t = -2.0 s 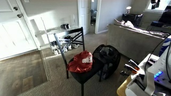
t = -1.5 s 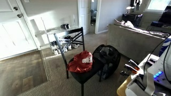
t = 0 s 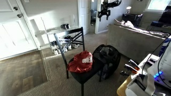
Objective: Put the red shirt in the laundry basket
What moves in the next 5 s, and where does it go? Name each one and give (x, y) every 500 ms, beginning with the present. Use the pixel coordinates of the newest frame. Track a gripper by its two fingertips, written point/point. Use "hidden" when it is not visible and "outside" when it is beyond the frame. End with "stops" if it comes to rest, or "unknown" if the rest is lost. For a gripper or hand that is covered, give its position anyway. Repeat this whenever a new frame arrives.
gripper: (107, 20)/(100, 21) (102, 24)/(95, 24) (99, 39)/(93, 37) (97, 43)/(91, 42) (94, 46)/(89, 44) (94, 48)/(89, 46) (93, 49)/(88, 47) (93, 56)/(87, 55) (92, 58)/(86, 58) (88, 60)/(85, 60) (87, 60)/(87, 60)

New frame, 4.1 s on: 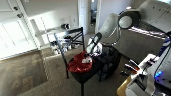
red shirt: (81, 62) (81, 62) (81, 61) (82, 59) (87, 53) (94, 52) (97, 51) (98, 46) (103, 44) (107, 42) (109, 41)
gripper: (91, 59)/(86, 59) (88, 60)/(85, 60) (87, 59)/(86, 59) (87, 53)/(86, 53) (89, 44)/(89, 44) (96, 42)/(96, 42) (99, 41)/(99, 41) (101, 33)/(100, 33) (106, 31)/(106, 31) (110, 29)/(110, 28) (111, 28)/(111, 28)

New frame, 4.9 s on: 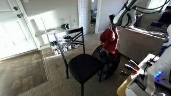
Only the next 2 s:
red shirt: (110, 40) (109, 43) (107, 45) (106, 47) (105, 54)
gripper: (111, 27)/(111, 27) (110, 31)/(110, 30) (109, 33)/(109, 33) (109, 34)/(109, 34) (110, 36)/(109, 34)

